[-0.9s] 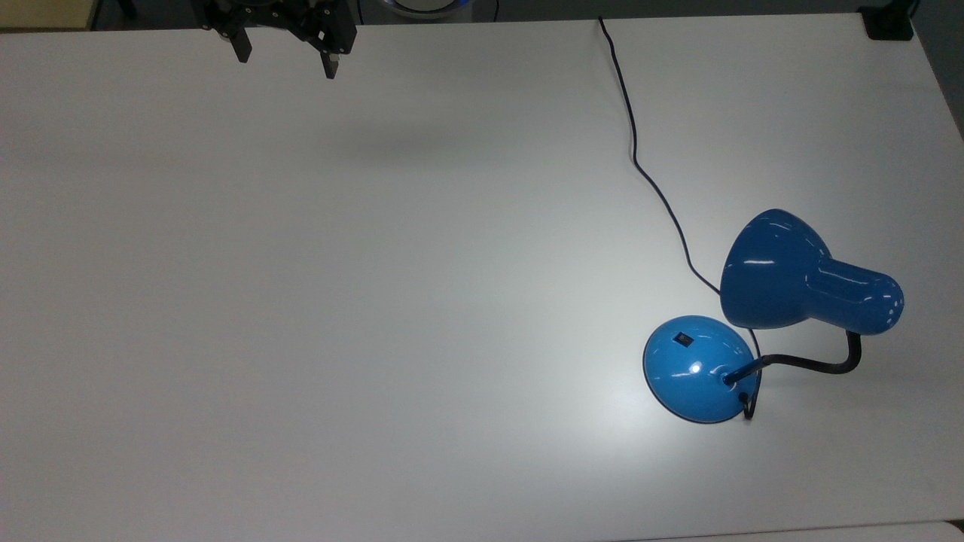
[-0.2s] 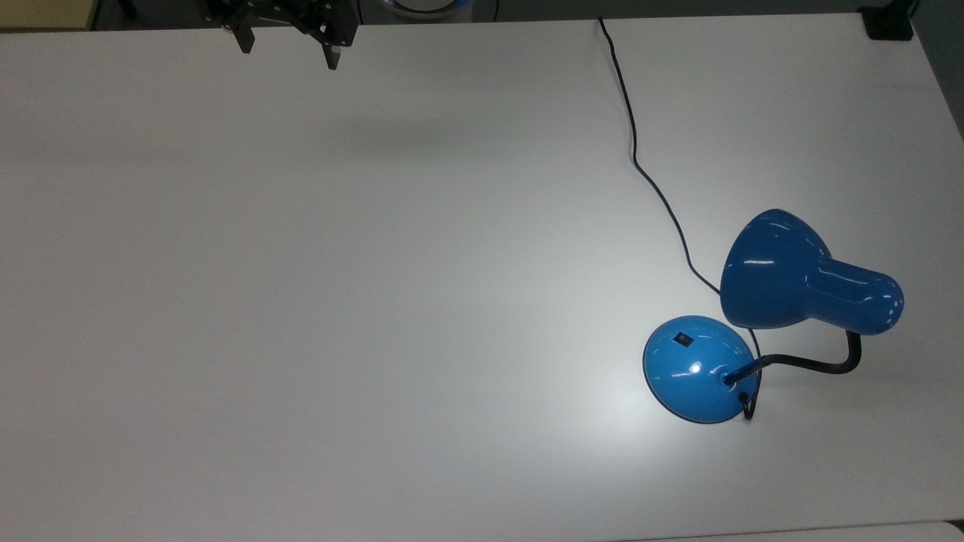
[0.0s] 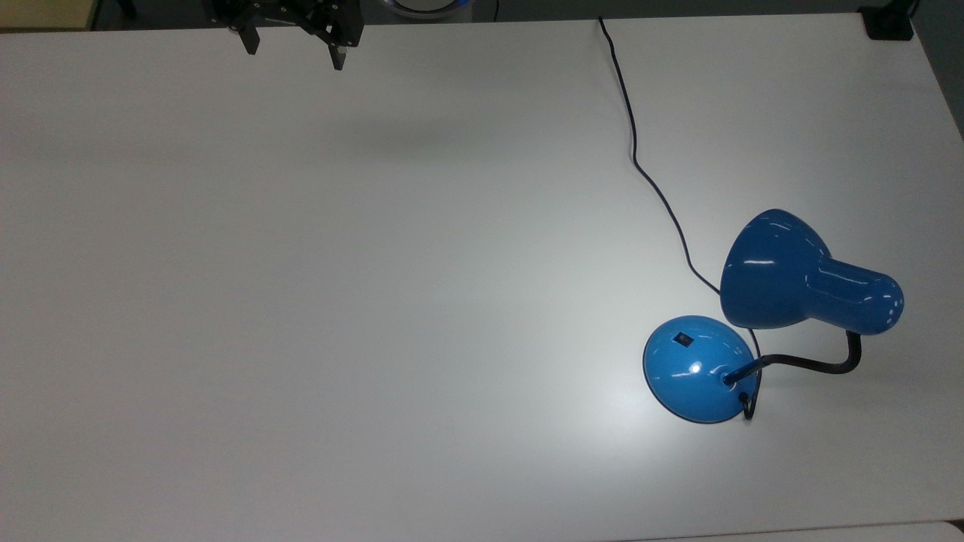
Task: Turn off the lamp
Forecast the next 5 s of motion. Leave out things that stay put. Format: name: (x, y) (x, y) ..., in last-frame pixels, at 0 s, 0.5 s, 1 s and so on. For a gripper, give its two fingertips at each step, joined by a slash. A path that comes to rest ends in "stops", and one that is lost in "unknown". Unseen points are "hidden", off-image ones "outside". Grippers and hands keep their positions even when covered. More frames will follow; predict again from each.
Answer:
gripper: (262, 48)/(339, 63) (285, 57)/(345, 67) (414, 102)/(414, 101) (527, 184)/(527, 183) (599, 274)/(600, 274) (630, 297)/(630, 297) (661, 335)/(661, 335) (675, 337)/(675, 336) (671, 338)/(671, 338) (665, 341)/(666, 340) (676, 337)/(676, 337)

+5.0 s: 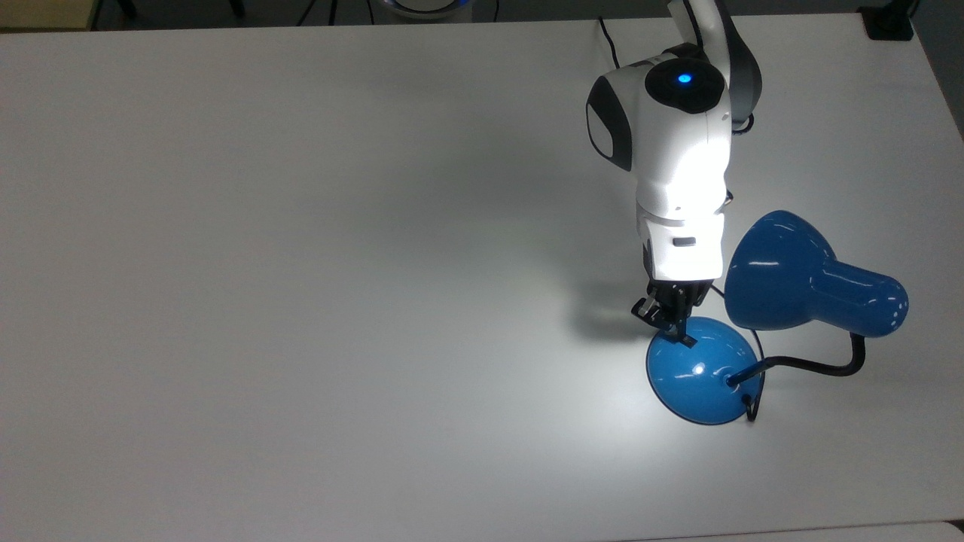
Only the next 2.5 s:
gripper: (677, 337)/(677, 336) (683, 335)/(683, 335) (681, 334)/(682, 333) (575, 280)/(576, 280) (388, 161)/(418, 159) (286, 83)/(364, 85)

